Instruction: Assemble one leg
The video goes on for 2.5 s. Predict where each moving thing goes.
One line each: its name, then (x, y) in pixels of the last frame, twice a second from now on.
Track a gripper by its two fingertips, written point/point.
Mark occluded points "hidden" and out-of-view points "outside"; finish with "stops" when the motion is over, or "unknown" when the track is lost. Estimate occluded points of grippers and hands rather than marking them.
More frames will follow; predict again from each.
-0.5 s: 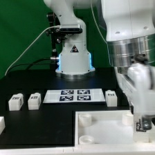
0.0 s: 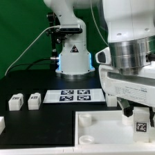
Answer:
gripper: (129, 117)/(154, 125) (125, 120)/outside (134, 119)/(149, 120) (136, 117)/(147, 122) (143, 117)/(143, 124) (144, 116)/(142, 126)

